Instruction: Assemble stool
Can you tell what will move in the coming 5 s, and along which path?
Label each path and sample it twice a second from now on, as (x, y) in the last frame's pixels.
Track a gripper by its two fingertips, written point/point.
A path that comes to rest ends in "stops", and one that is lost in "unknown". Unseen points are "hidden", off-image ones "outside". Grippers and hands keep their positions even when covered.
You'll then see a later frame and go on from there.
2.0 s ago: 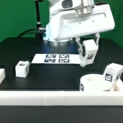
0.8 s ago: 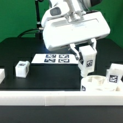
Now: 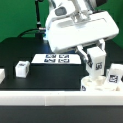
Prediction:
white tagged stool leg: (96, 63) (95, 65) (91, 65) (89, 65) (91, 66) (90, 68) (87, 69) (85, 70) stops
gripper: (88, 61)/(99, 58) (89, 64)/(99, 61) (77, 64)/(88, 61) (84, 63)/(94, 60) (84, 65)/(94, 62) (83, 68)/(93, 65) (81, 70)/(90, 66) (78, 66)/(96, 60) (67, 56)/(86, 52) (69, 55)/(88, 51) (71, 39)/(89, 34)

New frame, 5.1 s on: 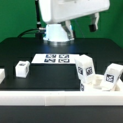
gripper: (74, 38)/(91, 32) (80, 39)/(95, 31) (80, 42)/(97, 35) (85, 49)/(103, 41) (82, 54)/(100, 45) (83, 55)/(100, 46) (80, 64)/(98, 54) (84, 63)/(100, 52) (81, 57)/(98, 46) (79, 59)/(95, 48) (68, 54)/(90, 47)

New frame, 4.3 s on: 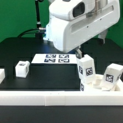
white tagged stool leg: (86, 70) (86, 70) (86, 70) (86, 70) (87, 70) (87, 69) (87, 69) (87, 70) (90, 71) (93, 72) (94, 73)
gripper: (82, 57)/(98, 46) (67, 55)/(89, 47) (72, 58)/(93, 50) (81, 63)/(102, 56) (81, 65)/(91, 61) (83, 66)/(93, 62) (80, 63)/(93, 62) (79, 64)/(90, 64) (81, 62)/(87, 64) (91, 62)/(91, 64) (92, 60)/(95, 64)

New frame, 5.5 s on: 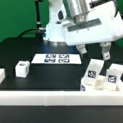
white tagged stool leg: (94, 73) (94, 73) (94, 73) (94, 73) (94, 73) (94, 73) (93, 73) (92, 73) (99, 73) (104, 74) (107, 74)
white tagged stool leg: (113, 77) (113, 77) (113, 77) (113, 77) (113, 77) (113, 77) (112, 76) (108, 72) (104, 68) (99, 67) (94, 69)
round white stool seat: (98, 86) (98, 86) (98, 86) (98, 86) (98, 86) (98, 86) (97, 86) (94, 85) (96, 83) (97, 83) (98, 86)
gripper: (88, 59)/(104, 59) (86, 61)/(109, 57) (84, 63)/(107, 57) (86, 65)/(101, 58) (95, 68)/(101, 60) (93, 70)/(99, 62) (91, 71)/(95, 66) (90, 70)/(96, 66) (89, 70)/(100, 67) (98, 69)/(111, 68) (102, 69)/(113, 70)

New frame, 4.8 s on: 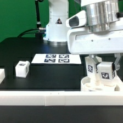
white tagged stool leg: (94, 69) (94, 69) (95, 69) (95, 69) (95, 69) (95, 69) (95, 69) (96, 69) (97, 69) (99, 69) (99, 69)
gripper: (101, 69)/(113, 69) (104, 68)/(112, 71) (98, 62)/(113, 65) (95, 57)/(119, 57) (98, 58)/(122, 53) (98, 60)/(116, 53) (110, 66)/(114, 58) (113, 70)/(105, 61) (114, 72)/(107, 64) (111, 70)/(107, 65) (108, 70)/(112, 66)

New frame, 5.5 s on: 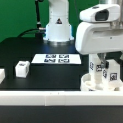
white tagged stool leg: (111, 75) (111, 74) (112, 76) (114, 76) (114, 77) (112, 75) stops
white tagged stool leg: (97, 67) (96, 67) (97, 69) (97, 68) (98, 65) (93, 69) stops
gripper: (108, 68)/(119, 66) (105, 67)/(118, 67) (109, 66)/(120, 68) (114, 66)/(119, 69) (120, 66)/(119, 70) (120, 62)/(118, 68) (102, 45)/(101, 49) (98, 45)/(97, 49) (78, 46)/(80, 49) (63, 48)/(63, 51) (53, 51)/(68, 53)

